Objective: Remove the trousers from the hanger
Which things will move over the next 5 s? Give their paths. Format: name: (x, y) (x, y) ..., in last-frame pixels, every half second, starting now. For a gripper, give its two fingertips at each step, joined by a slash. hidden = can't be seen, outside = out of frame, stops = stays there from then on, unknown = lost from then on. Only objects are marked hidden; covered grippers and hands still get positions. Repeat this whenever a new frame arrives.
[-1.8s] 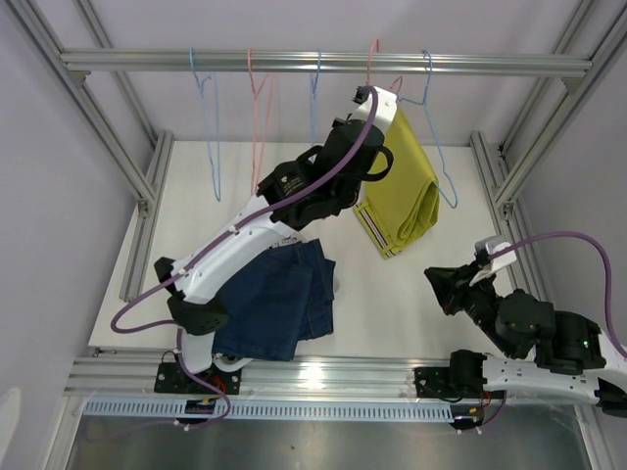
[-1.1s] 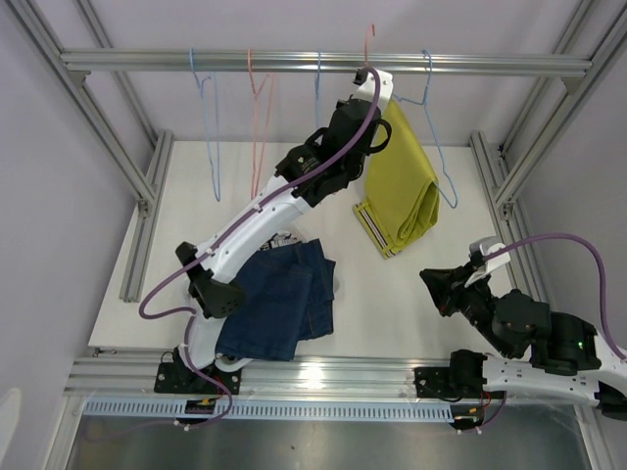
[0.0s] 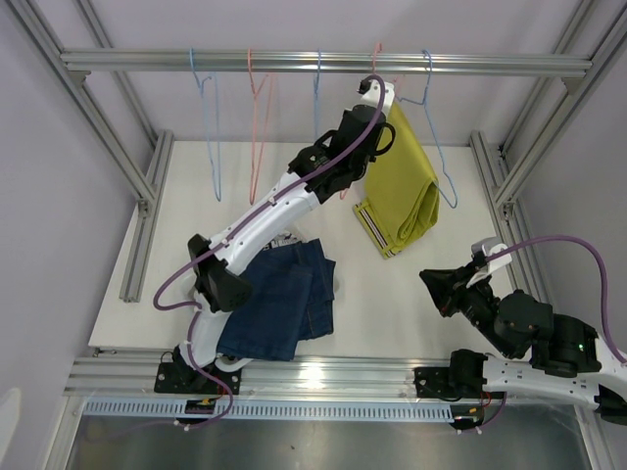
robot's left gripper: (361, 134)/(361, 134) (366, 141)/(366, 141) (342, 221)/(369, 239) (333, 222)/(367, 244) (406, 153)/(441, 170) (435, 149)/(467, 156) (427, 143)/(455, 144) (446, 128)/(462, 127) (453, 130)/(456, 129) (454, 132)/(457, 131) (448, 132)/(452, 131)
robot's right gripper: (421, 271)/(423, 270) (421, 271)/(423, 270) (419, 272)/(422, 271) (422, 270)/(424, 269) (429, 264)/(432, 264) (431, 264)/(434, 263) (429, 263)/(433, 262) (424, 262)/(428, 261) (424, 262)/(428, 261) (428, 262)/(431, 261) (430, 262)/(433, 261)

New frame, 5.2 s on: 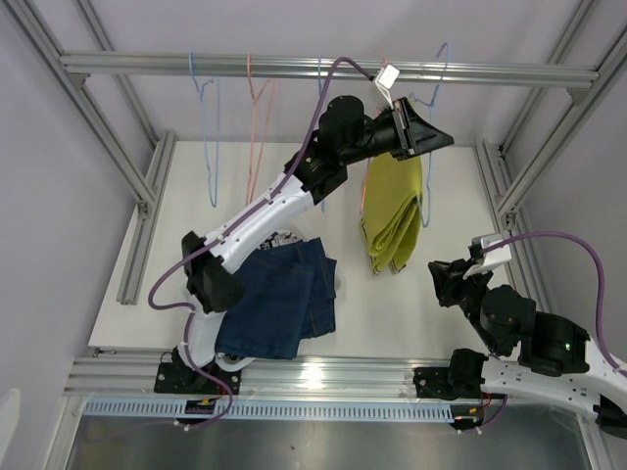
yellow trousers: (393, 195) (421, 192) (392, 220) (373, 256) (398, 300) (411, 325) stops
blue wire hanger: (427, 139) (437, 154) (408, 196) (389, 243) (403, 293) (411, 321) (411, 321) (411, 321) (411, 321) (408, 320) (402, 312)
robot's left gripper: (450, 140)/(454, 139) (460, 157)/(463, 158) (412, 209)/(414, 211) (405, 234)/(407, 235) (427, 169)/(427, 169) (397, 231)/(408, 237) (330, 225)/(357, 242) (286, 242)/(316, 256) (275, 244)/(305, 260) stops
robot's right gripper: (430, 262)/(433, 261) (430, 261)/(433, 261) (425, 252)/(439, 248) (427, 252)/(444, 248) (443, 241)/(463, 238) (447, 253)/(471, 249) (406, 272)/(430, 273) (384, 296)/(404, 302) (386, 310)/(403, 319) (387, 312)/(392, 315) (387, 308)/(387, 308)

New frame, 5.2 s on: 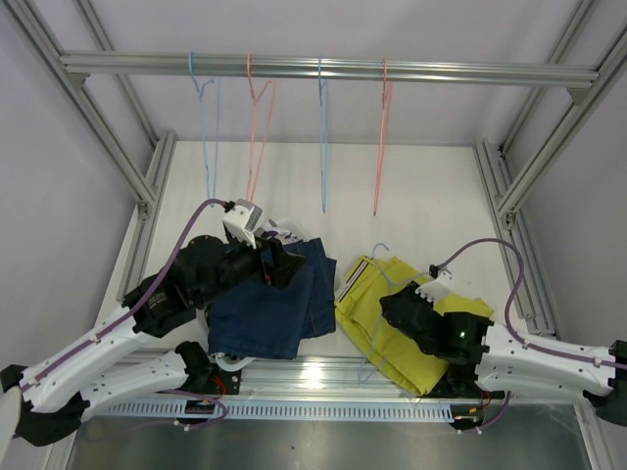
yellow trousers: (410, 322) (405, 299) (395, 277) (390, 271) (384, 266) (381, 262) (381, 262) (381, 263) (380, 264) (382, 265) (384, 270)
blue wire hanger: (400, 308) (400, 269) (405, 255) (398, 249) (392, 242) (388, 239) (390, 240) (388, 241) (385, 242) (386, 245) (387, 254)
pink wire hanger: (382, 136) (372, 136) (371, 136) stops
robot's left gripper: (272, 242)/(303, 257) (271, 242)/(302, 256) (271, 242)/(302, 256) (270, 243)/(301, 257) (272, 244)/(302, 258) (304, 268)/(327, 273) (327, 260)/(344, 260) (341, 264)/(356, 263) (350, 263)/(358, 261) (359, 266)/(362, 265) (366, 267)/(367, 267)
robot's right gripper: (383, 299)/(383, 299) (391, 261)/(391, 261) (398, 241)/(398, 241) (389, 231)/(389, 231) (382, 225)/(382, 225) (382, 224)/(382, 224) (384, 224)/(384, 224) (380, 226)/(380, 226) (378, 227)/(378, 227) (381, 227)/(381, 227) (380, 240)/(380, 240)

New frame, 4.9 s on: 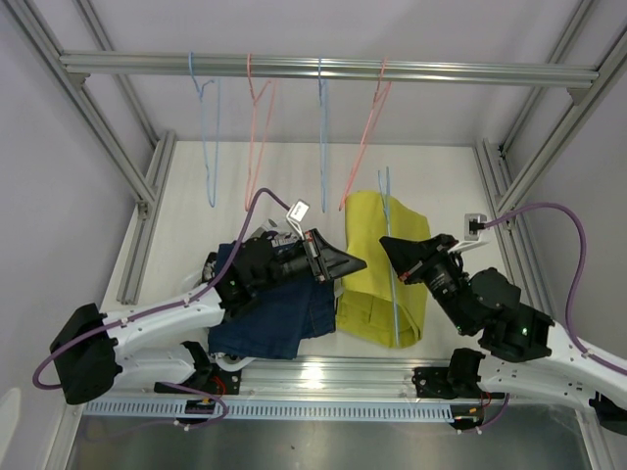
yellow trousers: (383, 268) (385, 276) (385, 278) (367, 263) (324, 219) (293, 205) (279, 218) (252, 253) (254, 271) (266, 281) (277, 292)
blue wire hanger: (390, 253) (380, 258) (375, 260) (385, 257) (377, 258) (384, 261) (384, 272) (400, 275) (410, 277) (419, 278) (427, 279)
pink wire hanger: (366, 134) (369, 134) (370, 134) (366, 131) (358, 126) (360, 127) (378, 136) (381, 136) (379, 136) (375, 135) (373, 135)
robot's left gripper: (365, 264)/(365, 263) (373, 271)/(374, 271) (377, 272)/(377, 272) (346, 256)/(346, 256) (305, 189)/(305, 189) (238, 140)/(238, 140) (219, 142)/(219, 142) (133, 163)/(133, 163) (127, 198)/(127, 198) (235, 205)/(235, 205) (309, 266)/(310, 266)
robot's right gripper: (383, 237)/(383, 237) (374, 242)/(374, 242) (366, 244)/(366, 244) (384, 251)/(384, 251) (387, 266)/(387, 266) (397, 268)/(397, 268) (394, 277)/(394, 277) (411, 279)/(411, 279) (425, 277)/(425, 277) (430, 278)/(430, 278) (443, 275)/(443, 275)

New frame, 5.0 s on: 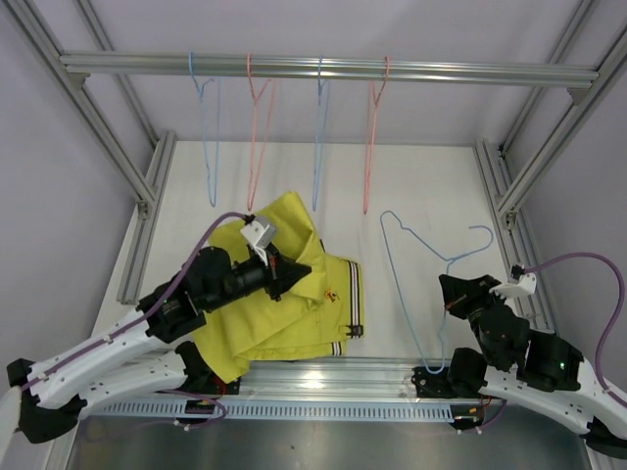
blue wire hanger: (427, 279) (427, 280) (432, 275) (443, 261) (447, 245) (445, 225) (440, 191) (426, 135) (421, 135) (414, 135) (410, 137)
robot's left gripper: (309, 266)/(310, 267) (291, 265)/(314, 283) (282, 265)/(305, 280) (284, 279)/(307, 281) (262, 259)/(287, 265) (203, 204)/(232, 218) (178, 214)/(222, 219) (150, 216)/(192, 215) stops
robot's right gripper: (443, 275)/(443, 275) (444, 275)/(444, 275) (449, 267)/(449, 267) (458, 259)/(458, 259) (462, 233)/(462, 233) (450, 206)/(450, 206) (443, 173)/(443, 173) (436, 114)/(436, 114) (424, 112)/(424, 112) (416, 125)/(416, 125) (399, 145)/(433, 142)

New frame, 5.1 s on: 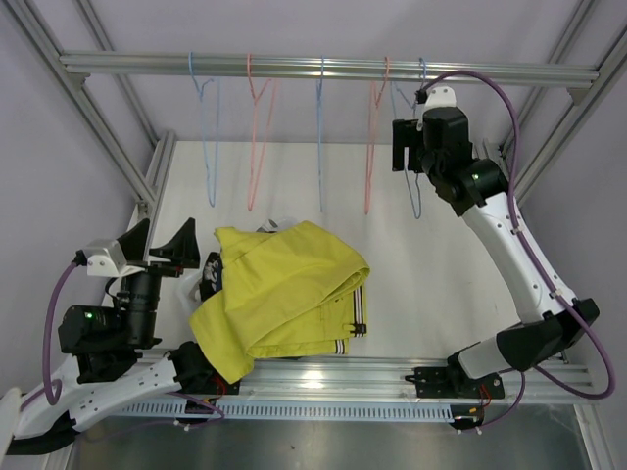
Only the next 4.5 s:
blue wire hanger: (208, 130) (208, 130) (208, 130) (208, 130) (208, 130) (217, 131) (228, 131) (258, 132) (295, 132) (310, 132)
pink wire hanger: (259, 131) (259, 131) (259, 131) (259, 131) (259, 131) (259, 131) (259, 131) (273, 132) (304, 133) (318, 133)
blue wire hanger: (320, 133) (324, 133) (327, 133) (328, 133) (328, 133) (324, 133) (320, 133) (324, 133) (334, 133) (330, 133)
robot's left gripper: (149, 218)/(191, 217) (135, 218)/(179, 216) (182, 202)/(228, 204) (170, 197)/(214, 192) (199, 193)/(239, 193) (216, 193)/(235, 193) (222, 196)/(222, 196) (253, 195)/(253, 195) (294, 195)/(294, 195) (288, 191)/(321, 199)
robot's right gripper: (399, 151)/(434, 148) (394, 201)/(431, 195) (425, 234)/(463, 231) (439, 253)/(477, 248) (442, 257)/(480, 251) (447, 258)/(485, 252) stops

